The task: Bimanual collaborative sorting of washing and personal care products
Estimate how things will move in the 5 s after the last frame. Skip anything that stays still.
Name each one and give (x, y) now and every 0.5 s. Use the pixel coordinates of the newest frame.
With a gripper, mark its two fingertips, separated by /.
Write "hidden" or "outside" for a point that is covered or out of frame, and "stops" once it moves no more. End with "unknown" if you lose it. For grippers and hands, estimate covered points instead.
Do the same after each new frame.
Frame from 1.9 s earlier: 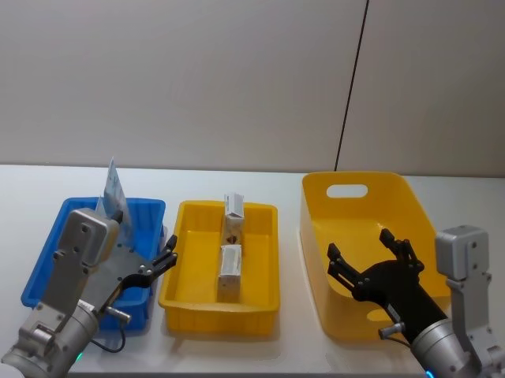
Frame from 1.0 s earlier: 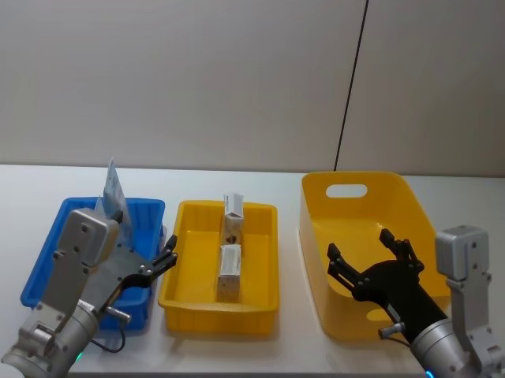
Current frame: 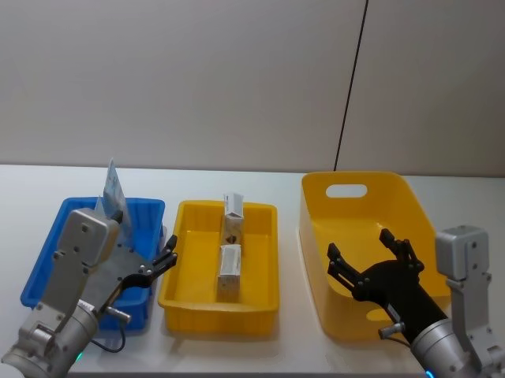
robot's right gripper: (331, 247)/(382, 231) (322, 244)/(373, 229) (295, 239)/(343, 224) (268, 236)/(316, 222) (239, 232)/(288, 221) (221, 239)/(269, 232) (215, 248)/(263, 242) (207, 248)/(253, 242) (199, 252)/(245, 247) (204, 265)/(238, 261) (218, 261)/(235, 260)

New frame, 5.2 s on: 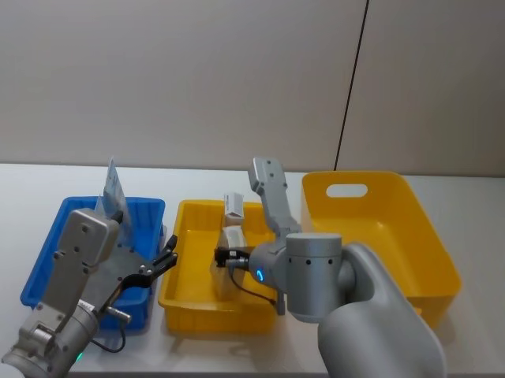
small white carton: (228, 261) (251, 219) (304, 195) (351, 228) (355, 286) (356, 295) stops
robot's left gripper: (122, 214)/(173, 240) (122, 214)/(173, 240) (122, 214)/(173, 240) (122, 214)/(173, 240) (122, 214)/(173, 240) (113, 213)/(165, 237) (87, 215)/(140, 231) (70, 218)/(123, 228) (75, 222)/(118, 229) (92, 226)/(110, 228) (93, 225)/(104, 226)
robot's right gripper: (222, 248)/(239, 247) (244, 201)/(261, 200) (301, 180)/(320, 179) (353, 196)/(374, 196) (361, 201)/(408, 200) (359, 189)/(414, 185) (351, 193)/(406, 180) (348, 206)/(404, 191) (349, 211)/(405, 194) stops

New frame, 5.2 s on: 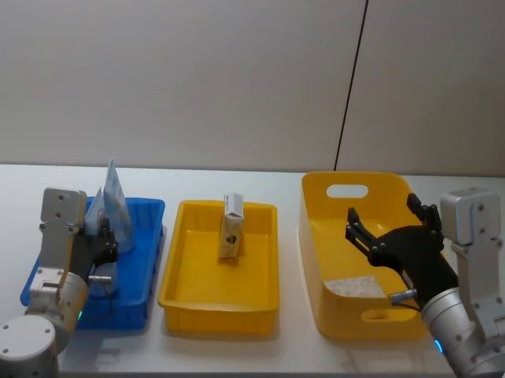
blue and white tube: (101, 246) (108, 219) (123, 194) (168, 172) (200, 163) (217, 166) (229, 170) (237, 172) (239, 177) (243, 177) (264, 174)
robot's left gripper: (94, 221)/(104, 223) (95, 195)/(106, 197) (116, 166)/(127, 169) (163, 144)/(174, 149) (198, 139)/(208, 145) (216, 143)/(226, 150) (229, 147)/(238, 154) (238, 149)/(248, 157) (241, 150)/(250, 158) (237, 143)/(261, 163) (227, 136)/(270, 173)
robot's right gripper: (351, 210)/(408, 196) (346, 211)/(403, 196) (328, 218)/(383, 201) (295, 232)/(345, 210) (268, 239)/(313, 210) (257, 230)/(298, 196) (251, 220)/(289, 184) (235, 217)/(270, 179) (222, 209)/(247, 179) (225, 198)/(237, 185) (252, 189)/(258, 183)

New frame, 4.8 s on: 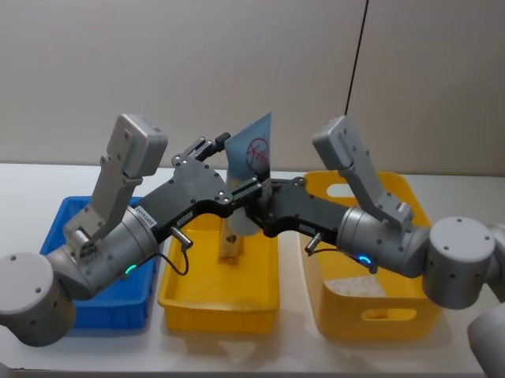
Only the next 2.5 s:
blue and white tube: (248, 175) (287, 172) (342, 180) (369, 231) (363, 244) (349, 246)
robot's right gripper: (238, 192)/(245, 185) (278, 187)/(285, 182) (329, 193)/(340, 188) (362, 211)/(396, 200) (369, 216)/(412, 205) (366, 201)/(411, 187)

